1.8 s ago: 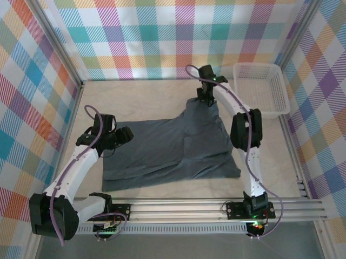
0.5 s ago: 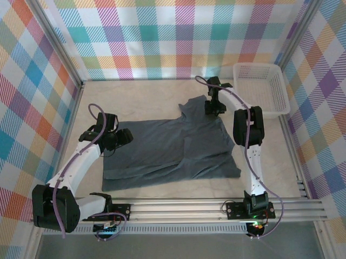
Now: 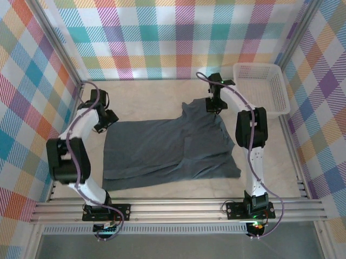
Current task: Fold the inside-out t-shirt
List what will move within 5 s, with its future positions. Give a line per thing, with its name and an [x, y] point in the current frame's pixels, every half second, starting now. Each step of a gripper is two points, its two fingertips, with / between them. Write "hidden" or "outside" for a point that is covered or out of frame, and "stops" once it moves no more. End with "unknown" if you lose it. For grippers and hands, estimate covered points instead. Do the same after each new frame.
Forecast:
grey-blue t-shirt: [171, 148] [171, 148] [171, 148] [170, 146] [172, 149] [174, 154] [175, 157] [175, 157] [174, 157] [172, 159] [171, 159]
robot's left gripper: [103, 128]/[113, 121] [106, 128]/[114, 122] [109, 125]/[109, 125] [106, 120]/[106, 120] [105, 135]/[105, 135] [104, 155]/[108, 151] [99, 138]/[110, 129] [104, 141]/[115, 132] [104, 142]/[116, 133] [108, 141]/[119, 132] [135, 137]/[147, 133]
robot's right gripper: [214, 111]/[214, 111] [210, 107]/[210, 107] [213, 108]/[213, 108] [218, 109]/[218, 109] [221, 120]/[221, 120] [222, 140]/[225, 141] [211, 113]/[227, 116] [212, 124]/[217, 124] [214, 123]/[214, 123] [212, 146]/[223, 150] [196, 138]/[202, 140]

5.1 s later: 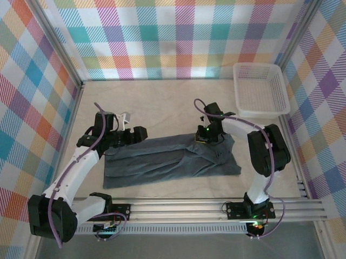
grey-blue t-shirt: [171, 159] [171, 159] [170, 159] [170, 156] [164, 148] [150, 140] [149, 138] stops
robot's left gripper: [135, 137]/[147, 134] [133, 138]/[146, 134] [134, 142]/[137, 141] [133, 149]/[133, 149] [145, 116]/[146, 116] [158, 98]/[159, 97] [125, 85]/[131, 82] [119, 155]/[130, 149] [129, 177]/[138, 169] [130, 176]/[138, 170] [131, 176]/[133, 174]
robot's right gripper: [197, 140]/[198, 141] [198, 164]/[206, 165] [214, 153]/[214, 153] [211, 151]/[211, 151] [192, 159]/[194, 159] [152, 165]/[156, 163] [175, 147]/[185, 146] [172, 163]/[179, 164] [173, 161]/[173, 161] stops

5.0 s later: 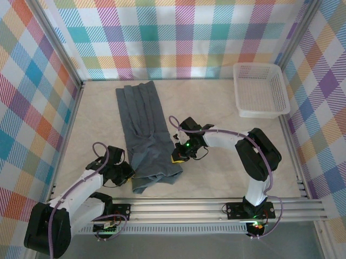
grey-blue t-shirt: [148, 137] [148, 137] [148, 137] [146, 131] [145, 125] [145, 116] [144, 114] [147, 119] [154, 130] [160, 141] [164, 146]
robot's left gripper: [131, 176]/[133, 174] [135, 171]/[136, 169] [134, 173]/[136, 171] [137, 178]/[138, 178] [133, 155]/[133, 155] [124, 114]/[124, 114] [110, 108]/[117, 102] [127, 145]/[133, 139] [137, 138]/[137, 138] [145, 161]/[145, 161] [141, 170]/[149, 166]
robot's right gripper: [173, 162]/[173, 162] [173, 162]/[173, 162] [173, 162]/[173, 162] [180, 171]/[180, 171] [171, 134]/[171, 134] [159, 96]/[159, 96] [161, 92]/[171, 92] [171, 120]/[179, 122] [168, 125]/[168, 125] [186, 145]/[186, 145] [187, 154]/[194, 156]

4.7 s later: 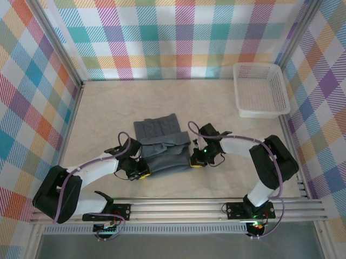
grey-blue t-shirt: [163, 146] [165, 147] [166, 148] [167, 147] [168, 146] [168, 146] [168, 146] [168, 146] [169, 146] [168, 141] [164, 112]
robot's left gripper: [146, 175]/[148, 174] [137, 165]/[148, 159] [146, 145]/[146, 145] [140, 129]/[145, 125] [133, 121]/[142, 115] [138, 125]/[149, 123] [143, 123]/[143, 123] [150, 123]/[150, 122] [150, 122]/[150, 122] [149, 121]/[149, 121] [134, 81]/[135, 80]
robot's right gripper: [192, 165]/[192, 165] [185, 145]/[194, 148] [183, 139]/[183, 139] [181, 116]/[186, 119] [190, 117]/[199, 121] [187, 119]/[197, 123] [187, 118]/[197, 121] [184, 117]/[195, 120] [177, 115]/[185, 118] [179, 118]/[179, 118] [178, 71]/[178, 71]

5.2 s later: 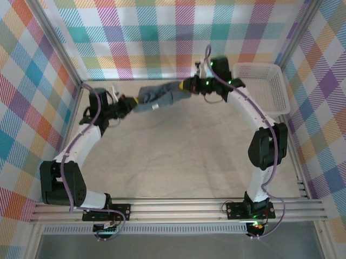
grey-blue t-shirt: [162, 96] [165, 125] [167, 129] [166, 129] [155, 126] [109, 114] [107, 114] [105, 100] [103, 92] stops
robot's left gripper: [138, 102]/[138, 102] [143, 138]/[143, 138] [143, 121]/[143, 121] [135, 111]/[142, 107] [114, 121]/[130, 114] [104, 138]/[121, 129] [107, 129]/[117, 118] [106, 108]/[112, 101] [105, 106]/[113, 97] [111, 121]/[127, 115] [99, 140]/[118, 135]
robot's right gripper: [181, 87]/[181, 87] [187, 132]/[187, 132] [180, 113]/[181, 113] [184, 105]/[193, 109] [177, 133]/[181, 135] [123, 118]/[131, 122] [157, 104]/[168, 108] [174, 111]/[186, 115] [188, 106]/[200, 112] [221, 125]/[241, 127] [232, 127]/[250, 128]

